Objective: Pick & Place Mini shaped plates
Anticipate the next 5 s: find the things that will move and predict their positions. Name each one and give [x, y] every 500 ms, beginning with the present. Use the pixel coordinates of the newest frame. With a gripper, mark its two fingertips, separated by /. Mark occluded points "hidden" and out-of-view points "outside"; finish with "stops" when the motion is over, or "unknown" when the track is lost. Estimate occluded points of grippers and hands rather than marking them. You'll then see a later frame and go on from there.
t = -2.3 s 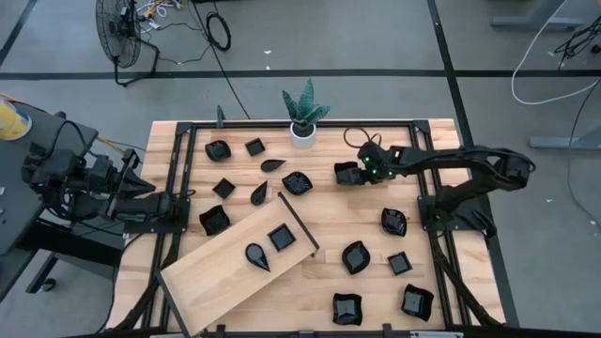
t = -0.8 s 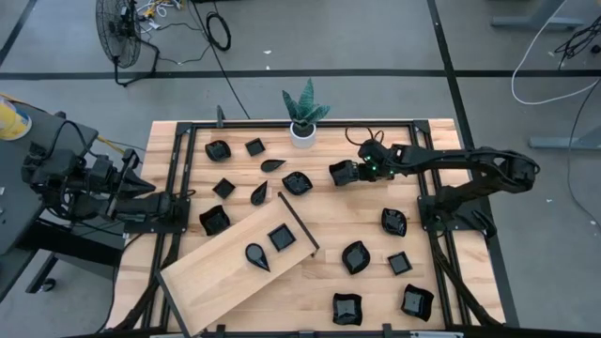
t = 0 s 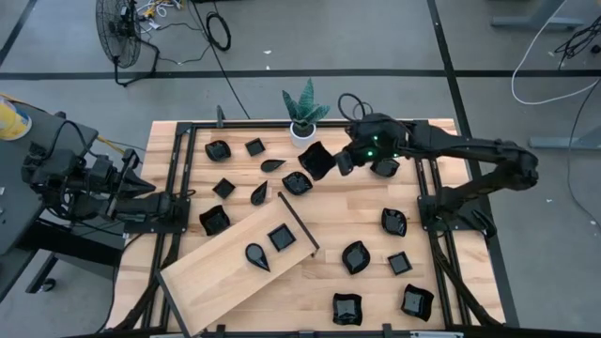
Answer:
black wavy square dish: [317, 161] [288, 194] [266, 230] [244, 265] [228, 269] [225, 274] [228, 274] [229, 271] stops
robot's right gripper: [330, 160]/[330, 160] [300, 188]/[300, 188] [275, 230]/[275, 230] [255, 253]/[255, 252] [234, 250]/[234, 250] [229, 257]/[229, 257] [234, 261]/[234, 261] [233, 255]/[233, 255] stops

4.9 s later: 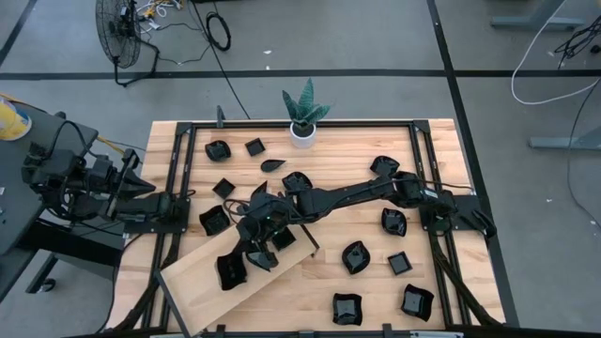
robot's right gripper: [234, 254]/[234, 254] [232, 255]/[232, 254] [229, 256]/[229, 255] [227, 250]/[227, 249] [229, 257]/[229, 257] [229, 252]/[229, 252] [231, 255]/[231, 254] [230, 254]/[230, 253] [228, 257]/[229, 253] [229, 261]/[228, 253] [241, 276]/[239, 272]

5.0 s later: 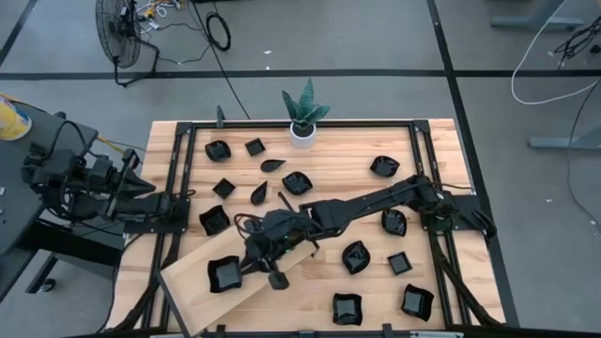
robot's right gripper: [241, 276]/[239, 272] [249, 277]/[249, 277] [246, 267]/[246, 267] [241, 256]/[241, 256] [240, 230]/[240, 230] [251, 204]/[251, 204] [271, 179]/[271, 179] [300, 164]/[300, 164] [313, 166]/[313, 166] [325, 171]/[325, 171] [349, 172]/[349, 172]

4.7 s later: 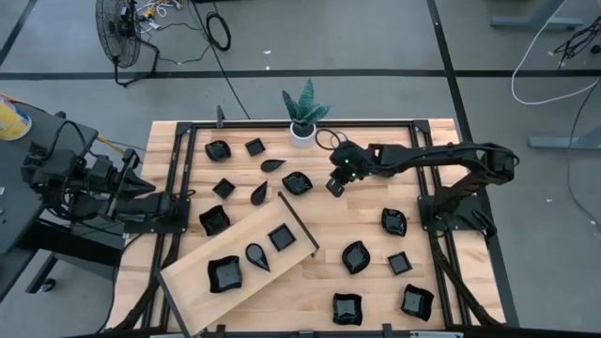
robot's right gripper: [331, 175]/[331, 175] [360, 163]/[360, 163] [377, 162]/[377, 162] [385, 163]/[385, 163] [382, 169]/[382, 169] [374, 176]/[374, 176] [369, 178]/[369, 178] [348, 185]/[348, 185] [342, 185]/[342, 185] [342, 186]/[342, 186] [350, 190]/[350, 190]

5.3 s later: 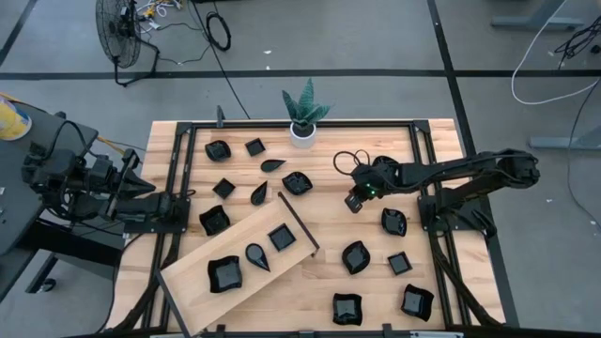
robot's right gripper: [349, 192]/[349, 192] [342, 192]/[342, 192] [341, 197]/[341, 197] [340, 206]/[340, 206] [332, 209]/[332, 209] [333, 215]/[333, 215] stops

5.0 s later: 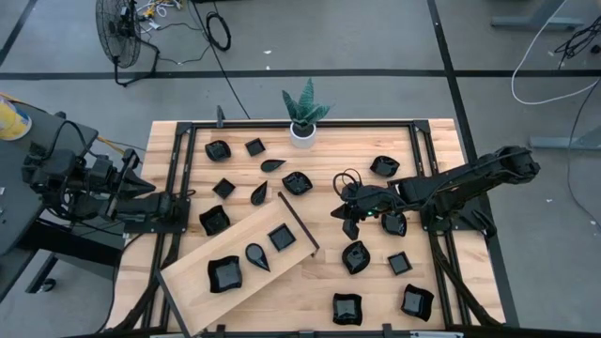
robot's right gripper: [331, 215]/[331, 215] [331, 215]/[331, 215] [331, 215]/[331, 215] [340, 199]/[340, 199] [348, 185]/[348, 185] [357, 187]/[357, 187] [366, 190]/[366, 190] [375, 187]/[375, 187] [393, 184]/[393, 184] [421, 167]/[421, 167] [423, 162]/[423, 162]

